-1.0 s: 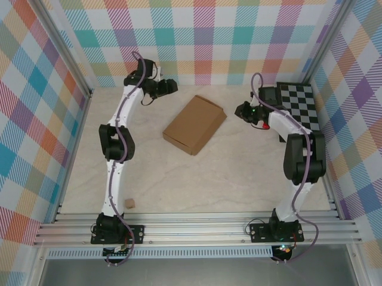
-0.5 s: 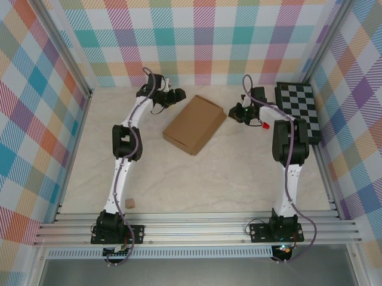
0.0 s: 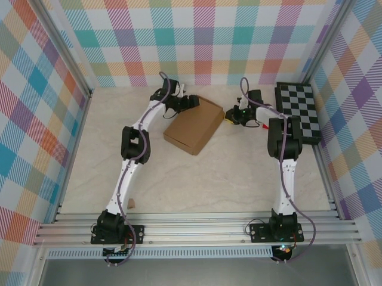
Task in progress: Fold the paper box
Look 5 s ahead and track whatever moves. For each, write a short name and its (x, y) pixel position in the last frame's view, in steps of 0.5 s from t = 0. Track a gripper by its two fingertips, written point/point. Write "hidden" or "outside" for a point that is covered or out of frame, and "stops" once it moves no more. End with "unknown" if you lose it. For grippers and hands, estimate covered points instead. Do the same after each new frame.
brown cardboard box: (195, 125) (195, 124) (193, 127) (191, 130) (190, 132) (189, 134) (189, 134) (191, 133) (199, 129) (201, 126) (203, 122)
robot's left gripper: (190, 108)/(200, 104) (192, 108)/(202, 105) (192, 109)/(201, 106) (178, 117)/(190, 113) (157, 142)/(169, 135) (163, 145)/(175, 138) (167, 149)/(180, 142) (168, 145)/(181, 138) (172, 137)/(185, 132) (152, 131)/(166, 125) (178, 150)/(192, 143)
robot's right gripper: (224, 118)/(225, 119) (219, 117)/(220, 117) (220, 119)/(221, 121) (226, 126)/(228, 128) (209, 157)/(212, 158) (199, 161)/(201, 162) (199, 162)/(200, 163) (197, 160)/(198, 161) (194, 163)/(196, 164) (212, 131)/(220, 132) (219, 98)/(229, 100)

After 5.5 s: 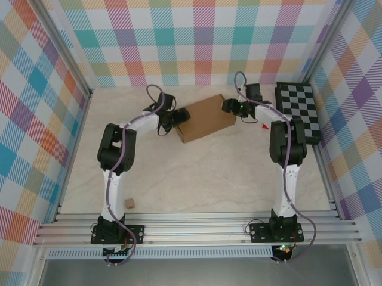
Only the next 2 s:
brown cardboard box: (205, 118) (195, 117) (192, 117) stops
robot's left gripper: (175, 126)/(188, 118) (164, 117)/(177, 110) (113, 141)/(133, 135) (119, 147)/(138, 143) (119, 143)/(139, 140)
robot's right gripper: (222, 108)/(231, 110) (227, 117)/(237, 121) (253, 133)/(272, 136) (255, 142)/(274, 143) (251, 138)/(270, 137)

